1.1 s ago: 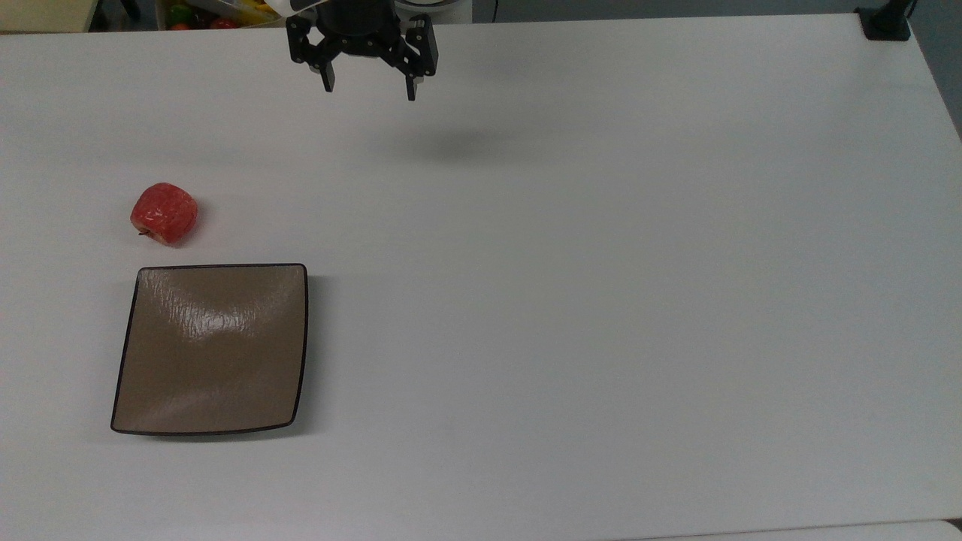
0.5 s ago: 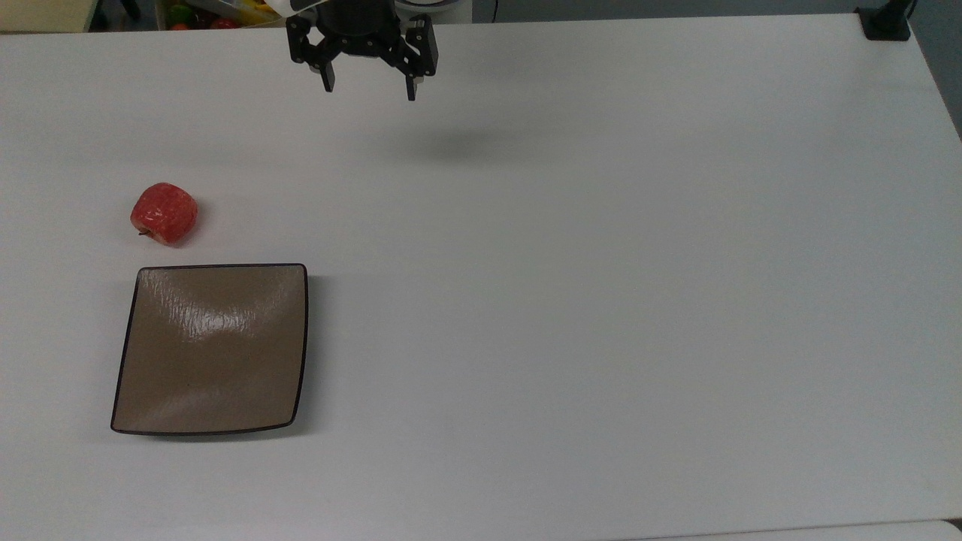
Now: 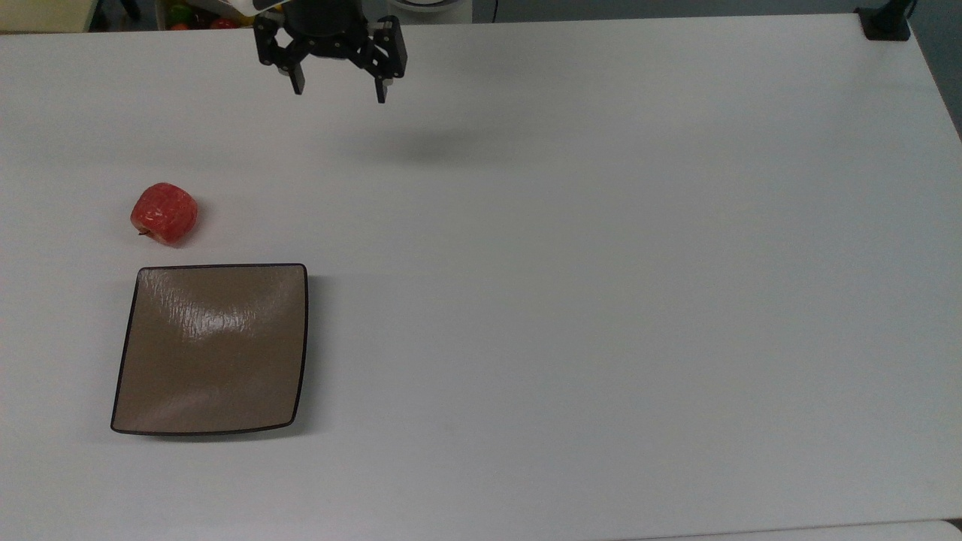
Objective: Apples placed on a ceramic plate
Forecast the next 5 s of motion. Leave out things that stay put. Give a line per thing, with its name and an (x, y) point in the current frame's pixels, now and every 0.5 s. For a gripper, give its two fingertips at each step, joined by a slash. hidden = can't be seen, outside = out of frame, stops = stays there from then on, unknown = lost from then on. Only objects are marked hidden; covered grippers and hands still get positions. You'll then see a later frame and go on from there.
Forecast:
red apple: (164, 213) (164, 213) (164, 213) (164, 213) (163, 214) (161, 215) (149, 225) (142, 251) (185, 320) (231, 369) (203, 342)
gripper: (303, 90)/(378, 98) (237, 123)/(309, 136) (184, 151)/(252, 169) (142, 166)/(207, 188) (137, 188)/(200, 209) (142, 202)/(186, 216) (103, 200)/(150, 218) (135, 234)/(179, 256) (148, 279)/(193, 308) (143, 266)/(202, 303) (173, 169)/(242, 199)

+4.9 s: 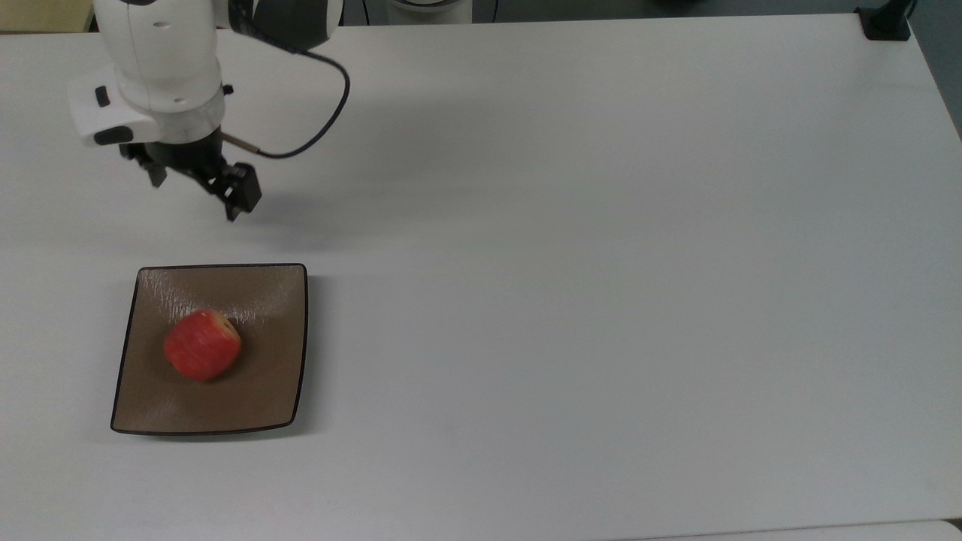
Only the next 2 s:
red apple: (203, 346) (204, 323) (220, 351) (208, 328) (205, 324)
gripper: (163, 183)/(231, 215) (235, 138)/(305, 160) (304, 81)/(378, 93) (326, 80)/(400, 88) (325, 86)/(398, 93)

